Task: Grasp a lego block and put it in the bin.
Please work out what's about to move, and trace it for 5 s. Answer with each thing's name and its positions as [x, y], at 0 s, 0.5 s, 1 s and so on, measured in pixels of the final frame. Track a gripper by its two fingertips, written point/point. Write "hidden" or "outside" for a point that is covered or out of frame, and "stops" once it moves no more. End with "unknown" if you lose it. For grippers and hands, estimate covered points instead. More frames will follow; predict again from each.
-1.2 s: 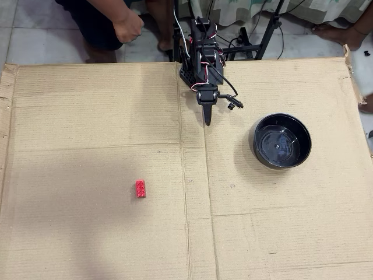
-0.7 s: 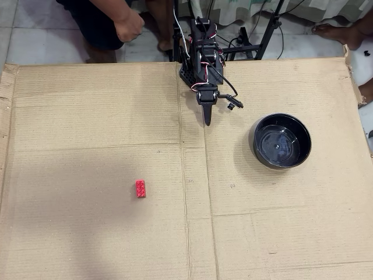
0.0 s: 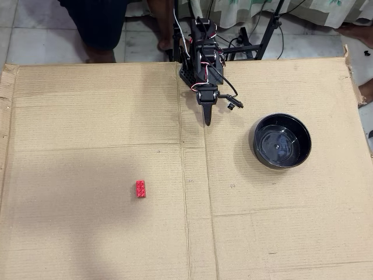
gripper: [207, 126]/[207, 126] [207, 126]/[207, 126] [208, 126]/[208, 126] [212, 124]/[190, 126] [197, 152]/[168, 151] [158, 187]/[130, 180] [143, 185]/[117, 176] [155, 188]/[129, 181] [155, 199]/[129, 193] [145, 200]/[136, 197] [152, 200]/[146, 199]

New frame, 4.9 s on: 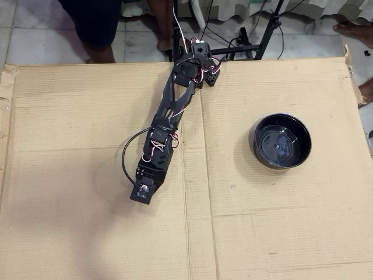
red lego block: hidden hidden hidden [279, 131] [278, 125] [267, 134] stops
gripper: [147, 200]/[141, 198] [201, 201]/[194, 201] [263, 169]/[256, 170] [285, 135]/[279, 138] [289, 125]/[283, 129] [293, 133]/[282, 139] [256, 154]/[243, 157] [206, 149]/[201, 148] [201, 137]/[201, 137] [217, 128]/[216, 128] [214, 128]/[214, 128]

